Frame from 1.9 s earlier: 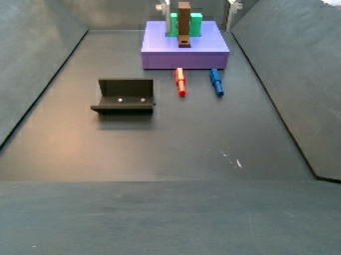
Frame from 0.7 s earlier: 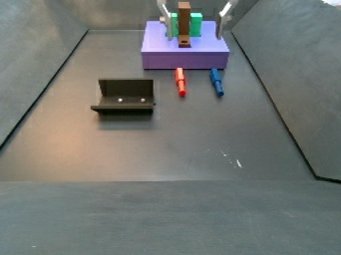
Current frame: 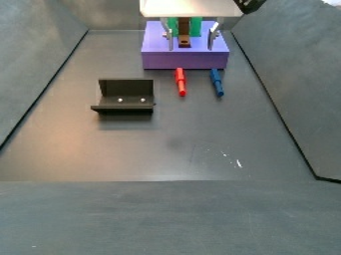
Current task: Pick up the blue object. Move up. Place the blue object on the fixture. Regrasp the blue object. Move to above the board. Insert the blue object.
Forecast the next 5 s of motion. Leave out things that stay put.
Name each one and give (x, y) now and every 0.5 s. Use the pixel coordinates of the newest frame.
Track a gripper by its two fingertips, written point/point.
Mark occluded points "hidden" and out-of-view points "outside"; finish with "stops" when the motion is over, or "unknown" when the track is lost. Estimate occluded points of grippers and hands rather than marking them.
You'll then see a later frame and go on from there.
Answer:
blue peg: (217, 82) (217, 82) (217, 82) (217, 82) (217, 82) (217, 82) (219, 82) (220, 81) (219, 81) (219, 81) (222, 69)
gripper: (170, 47)/(206, 47) (182, 54)/(216, 54) (196, 65)/(228, 65) (200, 70)/(231, 71) (199, 74)/(229, 76) (200, 76)/(230, 77) (200, 76)/(230, 77) (209, 76)/(223, 76) (209, 75)/(223, 75) (208, 75)/(221, 76) (210, 61)/(224, 61)

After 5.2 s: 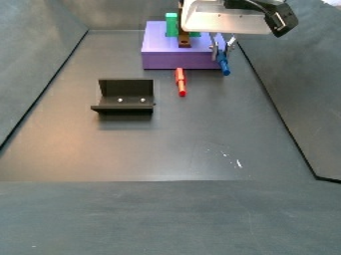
blue peg: (223, 62) (206, 59) (186, 62) (167, 65) (147, 69) (138, 74) (129, 79) (121, 83) stops
gripper: (211, 57)/(225, 58) (194, 53)/(209, 55) (175, 51)/(191, 52) (155, 52)/(172, 54) (138, 56)/(156, 57) (126, 59)/(143, 60) (119, 62)/(136, 65) (114, 68)/(130, 70) (105, 69)/(135, 71) (99, 69)/(137, 73) (97, 67)/(136, 72)

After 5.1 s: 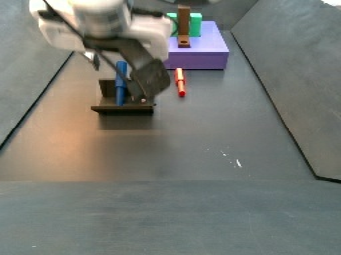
gripper: (96, 65)/(134, 71) (86, 62)/(127, 67) (77, 59)/(121, 63) (82, 56)/(125, 61) (90, 54)/(132, 61) (97, 65)/(137, 68) (99, 74)/(138, 76) (102, 72)/(140, 74) (102, 71)/(140, 74) (105, 70)/(143, 73) (116, 71)/(133, 73)

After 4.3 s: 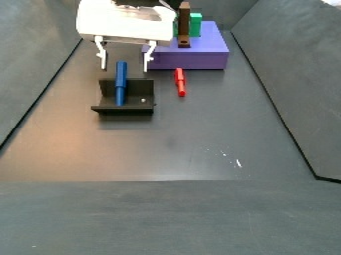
blue peg: (120, 82) (122, 82) (123, 81) (124, 80) (123, 68) (112, 32) (102, 2) hidden hidden hidden hidden
gripper: (104, 69)/(142, 72) (113, 71)/(136, 73) (117, 71)/(134, 72) (116, 69)/(133, 70) (115, 67)/(132, 68) (104, 11)/(125, 14) outside outside outside outside outside

